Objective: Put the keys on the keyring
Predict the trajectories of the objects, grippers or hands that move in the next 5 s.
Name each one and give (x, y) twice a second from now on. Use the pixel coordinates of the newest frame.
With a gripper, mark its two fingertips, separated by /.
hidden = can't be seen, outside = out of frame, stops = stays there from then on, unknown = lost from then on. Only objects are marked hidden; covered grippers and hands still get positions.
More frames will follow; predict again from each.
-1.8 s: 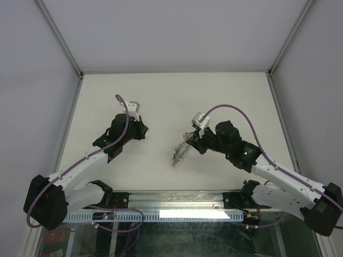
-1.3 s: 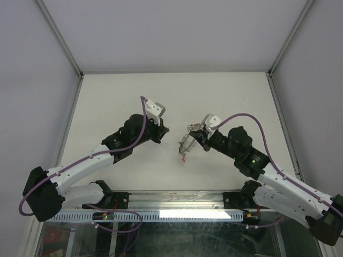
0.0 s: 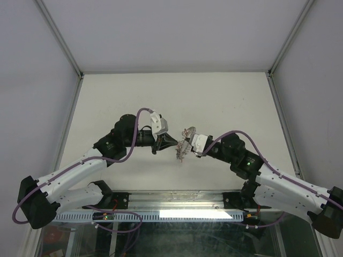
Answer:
large metal keyring with small rings: (185, 143) (183, 145) (182, 147) (182, 148) (182, 147) (182, 146) (183, 147) (183, 146) (182, 146) (182, 146) (181, 150)
robot's right gripper: (185, 139)/(185, 139) (182, 139)/(182, 139) (183, 141)/(183, 141) (182, 141)/(182, 141) (182, 141)/(182, 141) (183, 141)/(183, 141) (183, 141)/(183, 141) (184, 140)/(184, 140) (183, 138)/(183, 138) (182, 140)/(182, 140) (181, 149)/(181, 149)

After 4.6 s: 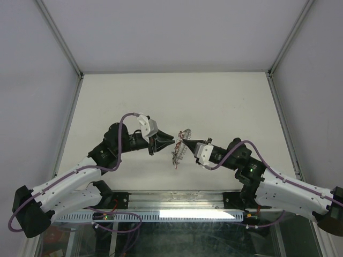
large metal keyring with small rings: (181, 146) (181, 151) (180, 156) (179, 156) (179, 155) (179, 154) (179, 154) (179, 153) (179, 154) (177, 155) (175, 152)
key with red tag: (178, 145) (178, 150) (177, 154) (176, 155) (176, 154) (176, 153) (176, 153) (176, 152) (176, 153) (174, 153) (172, 150)
robot's left gripper: (174, 138)/(175, 141) (175, 139)/(176, 149) (176, 144)/(177, 153) (176, 144)/(176, 152) (176, 142)/(176, 151) (175, 141)/(175, 148) (179, 144)/(179, 151) (179, 148)/(179, 153) (179, 148)/(179, 150) (179, 148)/(179, 149) (176, 144)/(176, 144)
robot's right gripper: (182, 140)/(182, 140) (181, 149)/(181, 149) (180, 152)/(180, 152) (179, 150)/(179, 150) (179, 150)/(179, 150) (179, 149)/(179, 149) (179, 149)/(179, 149) (180, 148)/(180, 148) (180, 149)/(180, 149) (180, 151)/(180, 150) (184, 150)/(184, 146)

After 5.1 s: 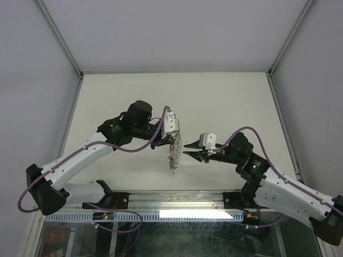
large metal keyring with small rings: (175, 150) (169, 155) (175, 153) (173, 153) (171, 154) (171, 156) (171, 157) (174, 158) (176, 159) (178, 160) (180, 157)
robot's left gripper: (175, 143)/(175, 143) (170, 147)/(170, 147) (171, 148)/(171, 148) (171, 148)/(171, 149) (172, 149)/(172, 149) (172, 149)/(172, 150) (172, 150)/(172, 150) (173, 150)/(173, 151) (175, 150)/(175, 154) (173, 149)/(174, 153) (173, 136)/(177, 139)
robot's right gripper: (182, 151)/(183, 147) (182, 150)/(183, 144) (178, 151)/(178, 144) (175, 151)/(175, 146) (173, 151)/(173, 147) (172, 150)/(172, 148) (171, 150)/(171, 150) (173, 150)/(173, 150) (176, 153)/(176, 153) (179, 152)/(179, 152) (180, 148)/(180, 148)

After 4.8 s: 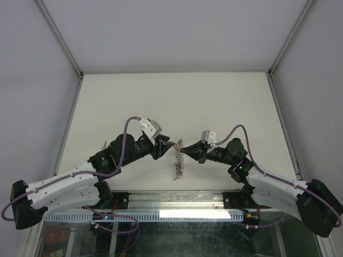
large metal keyring with small rings: (180, 158) (181, 155) (181, 153) (181, 154) (182, 153) (182, 153) (182, 152) (182, 151) (183, 150) (184, 150) (183, 155)
robot's left gripper: (170, 138)/(174, 143) (176, 137)/(179, 139) (179, 141)/(182, 142) (179, 143)/(182, 144) (179, 144)/(182, 145) (180, 145)/(181, 145) (180, 144)/(180, 144) (178, 143)/(178, 143) (179, 145)/(179, 145) (176, 145)/(177, 145) (172, 140)/(176, 142)
robot's right gripper: (180, 149)/(180, 149) (181, 147)/(181, 147) (181, 146)/(181, 146) (182, 145)/(182, 145) (182, 145)/(182, 145) (182, 145)/(182, 145) (182, 144)/(182, 144) (183, 143)/(183, 143) (183, 141)/(183, 141) (184, 141)/(184, 141) (183, 146)/(183, 146)

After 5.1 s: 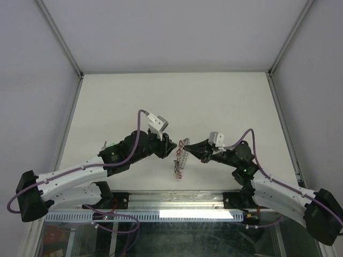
large metal keyring with small rings: (182, 156) (183, 152) (183, 157) (182, 158) (184, 156) (183, 155) (184, 154) (184, 154) (185, 155) (187, 156) (189, 158)
robot's left gripper: (172, 141)/(177, 145) (174, 143)/(179, 148) (174, 141)/(179, 145) (175, 138)/(180, 143) (173, 137)/(176, 142) (180, 147)/(183, 153) (180, 146)/(183, 153) (178, 145)/(182, 152) (181, 148)/(182, 150) stops

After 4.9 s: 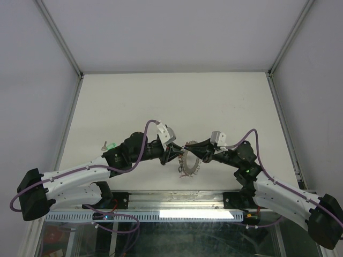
large metal keyring with small rings: (190, 159) (182, 149) (182, 160) (183, 159) (185, 158) (185, 159) (185, 160) (184, 161) (185, 160) (184, 158) (175, 155)
robot's left gripper: (183, 150)/(184, 152) (181, 149)/(184, 155) (180, 150)/(180, 151) (182, 155)/(183, 157) (181, 154)/(182, 159) (180, 153)/(181, 157) (181, 152)/(182, 158) (181, 153)/(183, 157) (183, 155)/(183, 156) (181, 154)/(181, 155) (174, 148)/(174, 149)
robot's right gripper: (184, 146)/(184, 146) (184, 145)/(184, 145) (184, 148)/(184, 148) (184, 150)/(184, 150) (184, 152)/(184, 152) (184, 152)/(184, 152) (183, 153)/(183, 153) (183, 154)/(183, 154) (182, 154)/(182, 154) (184, 153)/(185, 149) (185, 153)/(186, 146)

